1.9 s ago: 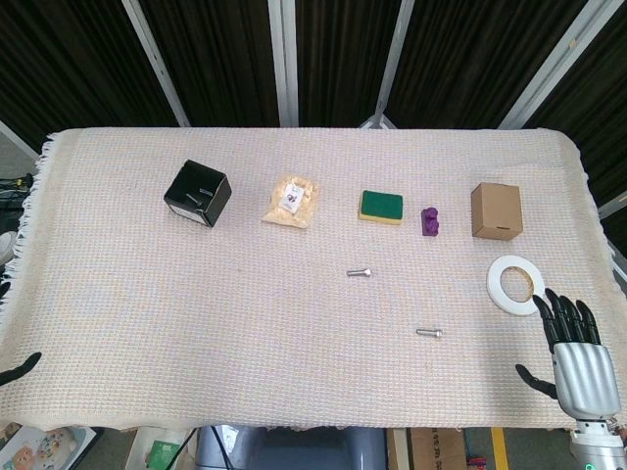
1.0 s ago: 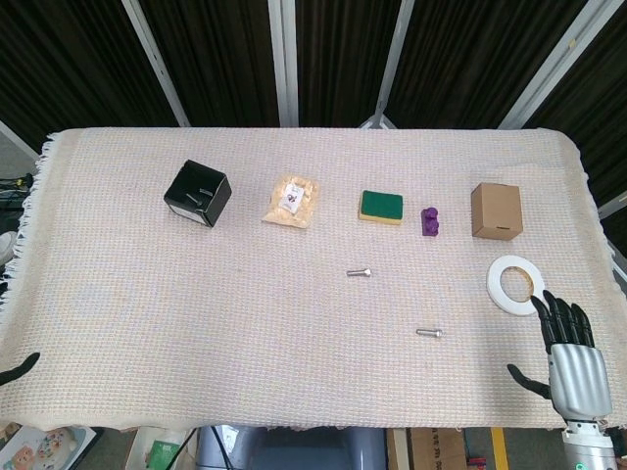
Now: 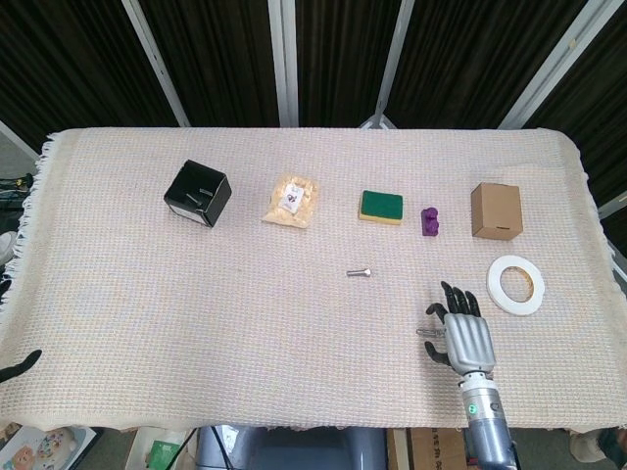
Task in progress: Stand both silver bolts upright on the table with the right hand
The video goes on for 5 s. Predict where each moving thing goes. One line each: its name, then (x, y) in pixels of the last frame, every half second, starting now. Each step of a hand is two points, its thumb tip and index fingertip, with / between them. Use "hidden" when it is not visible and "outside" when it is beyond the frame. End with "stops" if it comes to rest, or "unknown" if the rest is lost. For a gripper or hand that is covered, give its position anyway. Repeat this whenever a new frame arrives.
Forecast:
right robot hand: (426, 343)/(427, 312) (417, 335)/(418, 312) (421, 342)/(421, 322) (419, 342)/(419, 327) (417, 339)/(417, 326) (420, 338)/(420, 328) (421, 337)/(422, 330) (419, 338)/(420, 330) (418, 337)/(420, 329) (418, 334)/(420, 326) (420, 332)/(422, 324)

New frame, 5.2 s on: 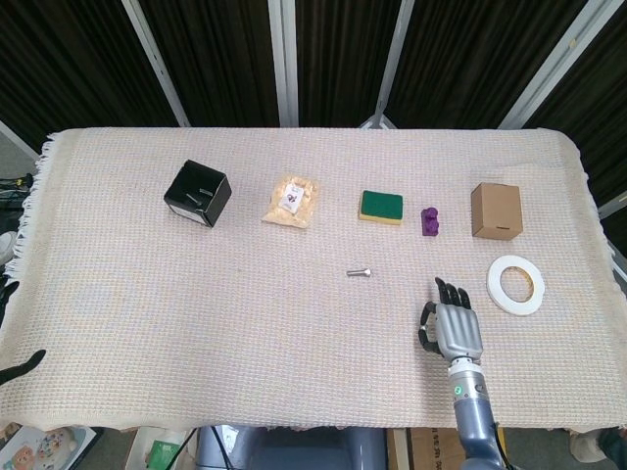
right robot hand: (421, 331)/(423, 323) (420, 331)/(421, 324) (422, 329)/(422, 321) (410, 331)/(410, 304) (385, 328)/(387, 279) (362, 316)/(365, 267) (351, 299)/(355, 262) (349, 289)/(353, 268) (348, 281)/(351, 266) (347, 278)/(350, 266) (351, 276)/(353, 269)

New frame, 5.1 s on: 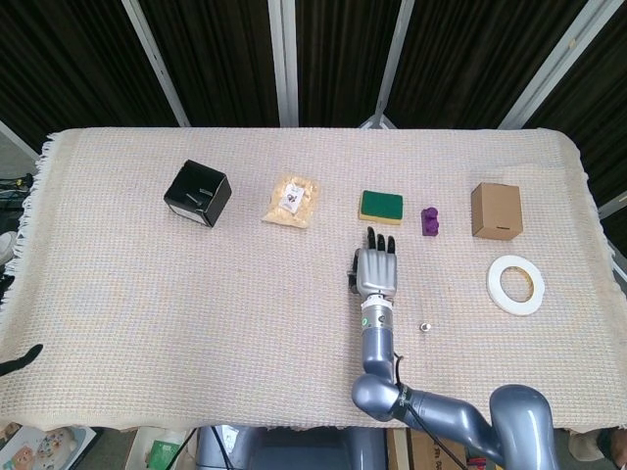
right robot hand: (352, 276)/(354, 269) (350, 277)/(353, 271) (348, 278)/(351, 271) (348, 274)/(351, 267) (352, 270)/(355, 263) (351, 267)/(354, 260) (350, 261)/(354, 255) (351, 261)/(356, 255) (352, 264)/(356, 258) stops

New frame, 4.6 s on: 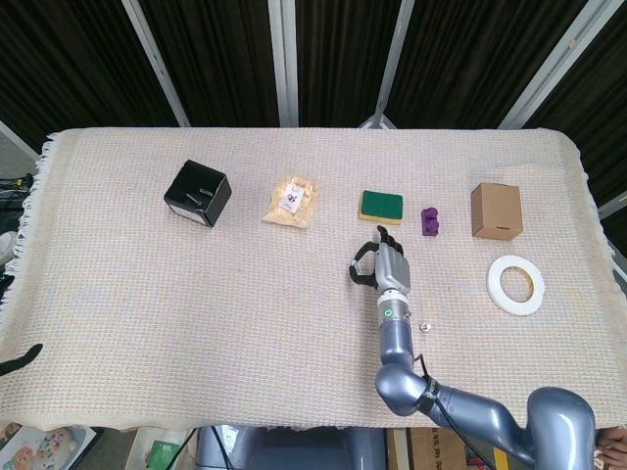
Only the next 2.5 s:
right robot hand: (352, 267)/(356, 260) (354, 266)/(354, 256) (342, 275)/(343, 255) (345, 271)/(349, 234) (453, 320)/(459, 265) (506, 363)/(513, 299)

